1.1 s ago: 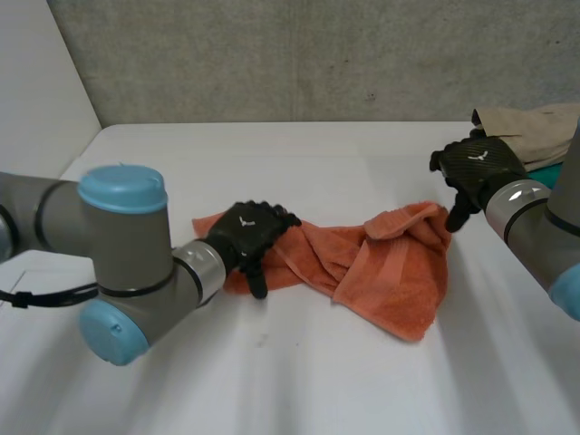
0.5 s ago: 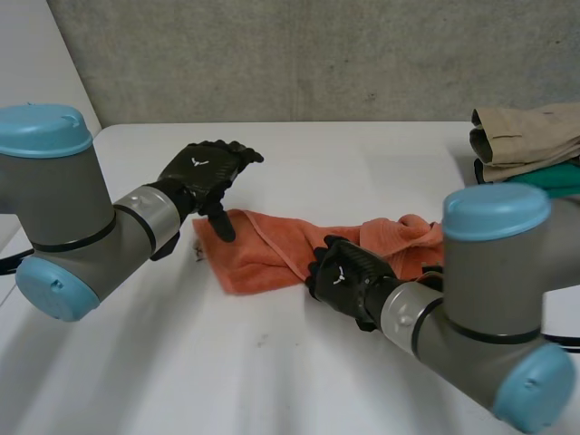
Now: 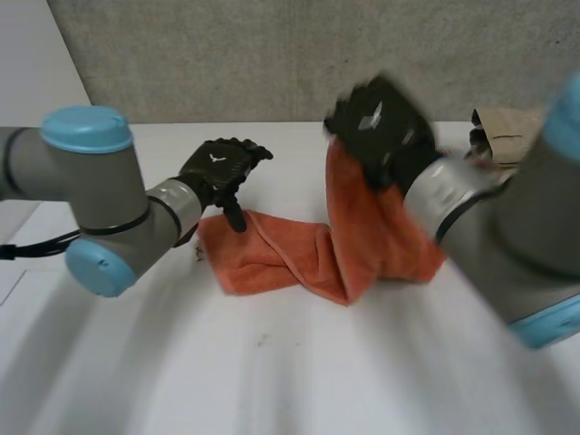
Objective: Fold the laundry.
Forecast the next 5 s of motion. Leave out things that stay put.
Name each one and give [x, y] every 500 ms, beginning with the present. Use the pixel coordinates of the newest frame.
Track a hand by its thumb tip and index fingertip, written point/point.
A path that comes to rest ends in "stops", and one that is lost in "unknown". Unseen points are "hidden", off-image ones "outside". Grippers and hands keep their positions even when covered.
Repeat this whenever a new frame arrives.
orange towel: [337, 236] [406, 179] [406, 198] [387, 149] [335, 96] [276, 45] [292, 204] [286, 203] [294, 239] [296, 176] [282, 107]
left black-gloved robot hand: [240, 228]/[270, 156] [256, 249]/[272, 220] [232, 180]/[242, 157] [245, 224]/[260, 186] outside outside [148, 241]/[161, 215] [132, 238]/[142, 208] [102, 283]/[121, 255] [82, 153]/[96, 130] [89, 85]/[95, 63]
right black-gloved robot hand: [357, 163]/[331, 134] [515, 11]/[512, 2] [509, 55]/[511, 23] outside outside outside [453, 256]/[443, 233] [430, 260]/[418, 237] [481, 302]/[455, 277] [509, 163]/[490, 136] [479, 89]/[470, 62]

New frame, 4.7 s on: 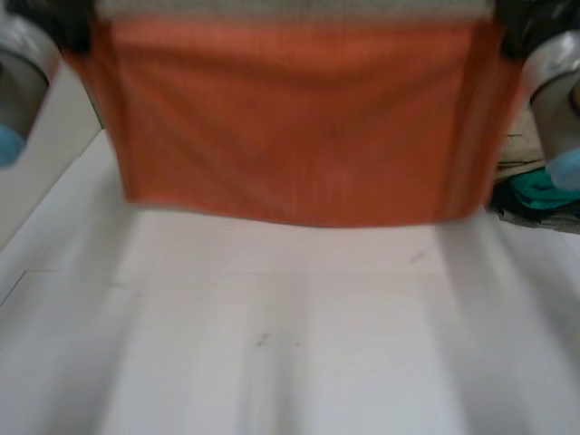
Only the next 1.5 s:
orange towel: [295, 120] [274, 98] [290, 174] [306, 249]
left black-gloved robot hand: [80, 49]/[87, 27] [95, 109]/[100, 86] [118, 163]/[129, 140] [141, 217]/[159, 193]
right black-gloved robot hand: [507, 51]/[501, 23] [460, 114]/[449, 89] [463, 165]/[449, 141] [465, 216]/[449, 194]

